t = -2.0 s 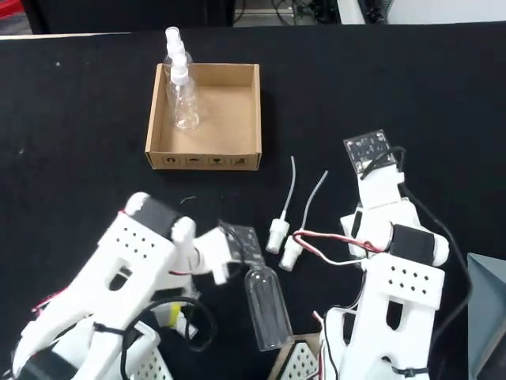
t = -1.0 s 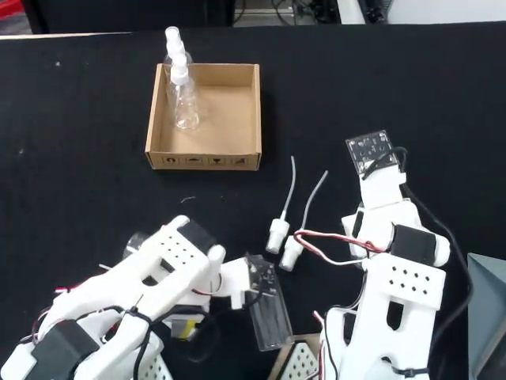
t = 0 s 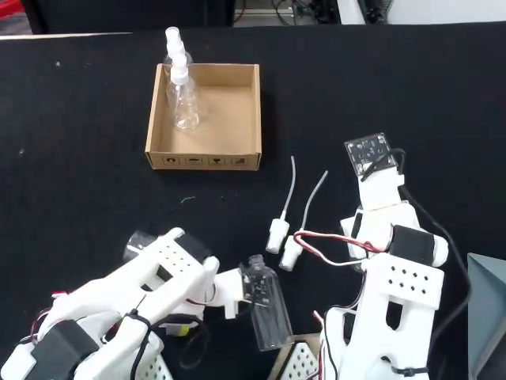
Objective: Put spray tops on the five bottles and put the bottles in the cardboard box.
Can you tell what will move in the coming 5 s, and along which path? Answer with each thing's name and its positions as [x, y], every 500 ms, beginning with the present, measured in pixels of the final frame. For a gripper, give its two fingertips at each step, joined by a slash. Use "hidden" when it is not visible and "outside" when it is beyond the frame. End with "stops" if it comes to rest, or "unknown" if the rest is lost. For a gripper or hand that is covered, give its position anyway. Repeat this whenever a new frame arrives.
clear plastic bottle: hidden hidden hidden hidden hidden hidden [368, 226] [374, 217] [379, 207] [342, 202] [304, 196]
left gripper: [170, 316]/[170, 332] [172, 310]/[176, 327] [184, 291]/[189, 306] [200, 272]/[209, 285] [212, 259]/[224, 273] [214, 249]/[227, 262] [217, 239]/[230, 251] [210, 215]/[225, 225] [202, 190]/[219, 199] [179, 171]/[200, 177] [156, 152]/[180, 156]
right gripper: [354, 231]/[387, 226] [354, 231]/[387, 226] [354, 231]/[387, 226] [353, 230]/[386, 226] [353, 226]/[386, 224] [353, 226]/[386, 223] [353, 225]/[386, 222] [358, 214]/[391, 211] [363, 203]/[397, 199] [322, 196]/[356, 187] [281, 189]/[315, 176]

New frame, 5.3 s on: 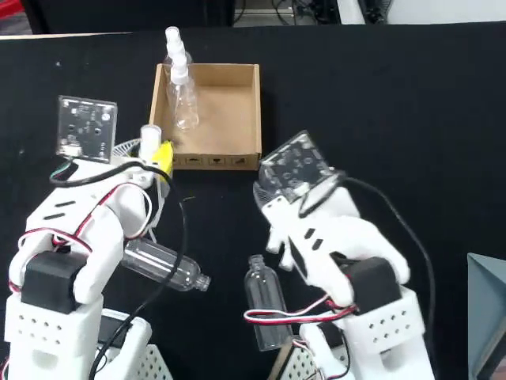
white spray top: [150, 171] [141, 168] [133, 168] [131, 169] [131, 169] [134, 168] [122, 162] [115, 151] [120, 149] [129, 155] [137, 158]
clear plastic bottle: [281, 192] [253, 195] [235, 206] [231, 215] [228, 213] [224, 211] [224, 211] [221, 215] stops
left gripper: [142, 140]/[168, 143] [130, 137]/[154, 136] [119, 139]/[140, 133] [114, 142]/[133, 133] [114, 142]/[133, 133] [115, 144]/[132, 131] [97, 142]/[113, 126] [87, 135]/[102, 117] [93, 135]/[108, 117] [106, 140]/[121, 123] [116, 144]/[131, 128]
right gripper: [256, 184]/[290, 169] [230, 192]/[261, 173] [213, 207]/[243, 186] [209, 218]/[237, 197] [202, 212]/[229, 191] [196, 207]/[223, 185] [197, 207]/[224, 186] [192, 213]/[219, 191] [189, 217]/[216, 195] stops

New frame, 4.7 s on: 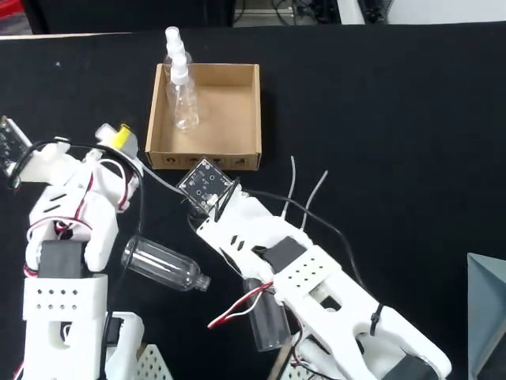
white spray top: [133, 157] [140, 159] [146, 161] [163, 168] [178, 177] [187, 184] [192, 190] stops
left gripper: [111, 142]/[126, 126] [118, 145]/[134, 130] [125, 147]/[141, 132] [144, 156]/[160, 141] [159, 162]/[175, 148] [165, 164]/[182, 150] [160, 163]/[178, 149] [141, 159]/[160, 146] [129, 157]/[150, 143] [127, 154]/[148, 138] [127, 151]/[149, 135]

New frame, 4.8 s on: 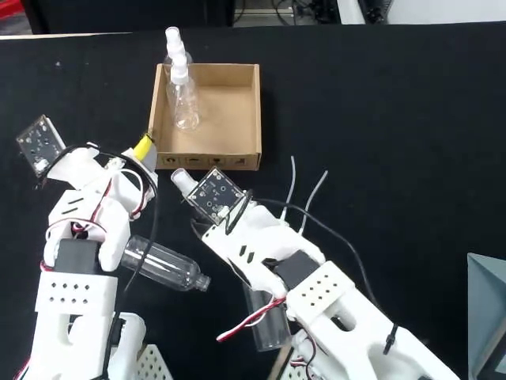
white spray top: [191, 190] [190, 186] [194, 180] [200, 184] [207, 188] [207, 189] [209, 186] [222, 160] [210, 128] [194, 113] [181, 101]
clear plastic bottle: [223, 221] [221, 218] [221, 213] [219, 213] [218, 214] [215, 213] [216, 212] [226, 189] [217, 154] [202, 136] [189, 125]
left gripper: [127, 151]/[149, 135] [127, 151]/[149, 135] [127, 151]/[149, 135] [148, 153]/[171, 145] [169, 154]/[193, 155] [149, 153]/[175, 150] [100, 155]/[125, 148] [81, 169]/[104, 161] [76, 170]/[100, 159] [71, 173]/[93, 159] [67, 174]/[89, 159]
right gripper: [191, 220]/[219, 196] [190, 217]/[217, 192] [190, 207]/[219, 180] [192, 210]/[221, 183] [194, 212]/[223, 187] [194, 213]/[224, 189] [197, 211]/[227, 187] [207, 185]/[236, 164] [195, 154]/[224, 133] [182, 134]/[210, 116] [170, 121]/[198, 104]

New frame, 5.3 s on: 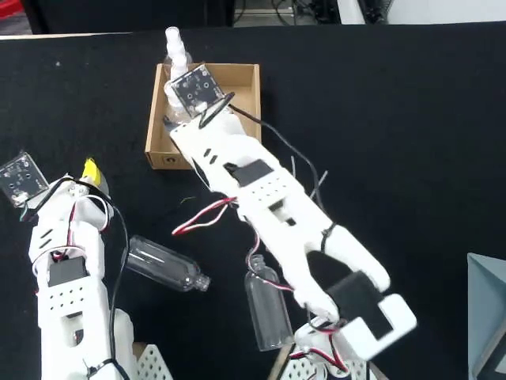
right gripper: [164, 119]/[193, 103] [161, 129]/[189, 112] [160, 129]/[189, 111] [158, 128]/[190, 111] [157, 130]/[191, 111] [162, 139]/[195, 112] [166, 144]/[200, 117] [171, 148]/[204, 121] [191, 165]/[221, 140] [223, 197]/[251, 178] [240, 223]/[271, 209]

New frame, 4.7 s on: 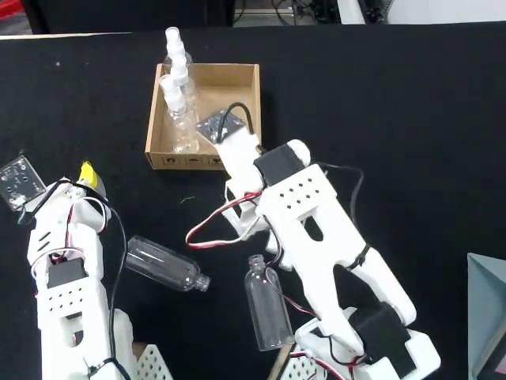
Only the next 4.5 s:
clear plastic bottle: [267, 305] [267, 305] [270, 307] [272, 309] [274, 311] [272, 313] [259, 314] [263, 308] [267, 303] [271, 307]
right gripper: [232, 209]/[262, 192] [244, 233]/[277, 220] [246, 251]/[281, 239] [248, 268]/[285, 258] [250, 283]/[288, 273] [246, 288]/[282, 274] [234, 285]/[266, 267] [227, 280]/[257, 259] [224, 277]/[251, 255] [230, 285]/[255, 262]

